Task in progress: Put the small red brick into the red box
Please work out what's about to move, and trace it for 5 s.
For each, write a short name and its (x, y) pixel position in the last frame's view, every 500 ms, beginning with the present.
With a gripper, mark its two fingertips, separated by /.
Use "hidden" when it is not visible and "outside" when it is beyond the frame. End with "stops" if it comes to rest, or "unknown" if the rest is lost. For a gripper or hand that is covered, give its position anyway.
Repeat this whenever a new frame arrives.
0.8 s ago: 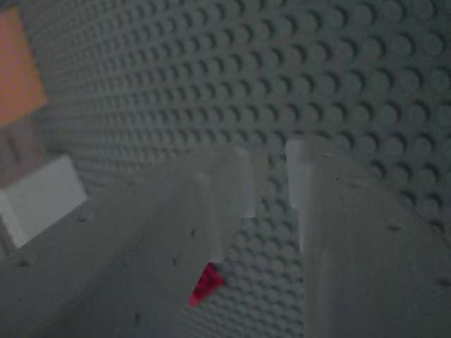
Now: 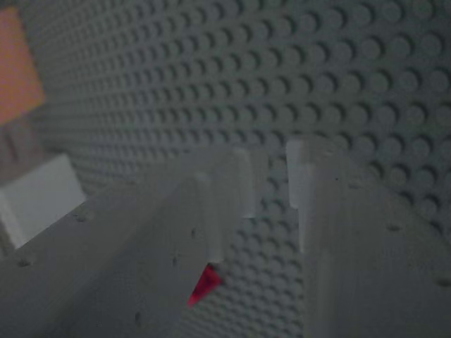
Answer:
small red brick: (197, 281) (193, 273) (178, 212) (162, 137) (153, 85) (173, 121) (194, 157) (234, 171) (255, 171) stops
white robot gripper: (264, 173)/(291, 169) (264, 173)/(291, 169) (210, 173)/(291, 169) (142, 173)/(291, 169) (89, 172)/(291, 169) (95, 172)/(291, 169) (100, 171)/(291, 169) (171, 170)/(291, 169) (217, 170)/(291, 169) stops

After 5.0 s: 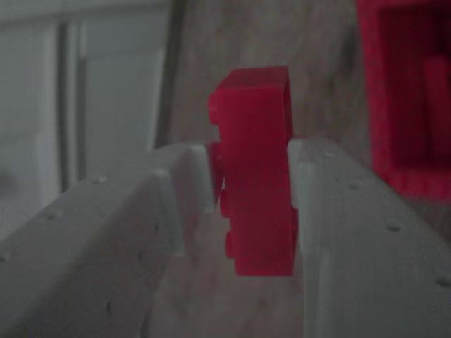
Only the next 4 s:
small red brick: (255, 171) (255, 171) (255, 171) (306, 143) (337, 127) hidden hidden hidden hidden
white robot gripper: (217, 170)/(291, 169) (217, 170)/(291, 169) (217, 170)/(291, 169) (241, 171)/(291, 169) (257, 172)/(291, 169) (260, 172)/(291, 169) stops

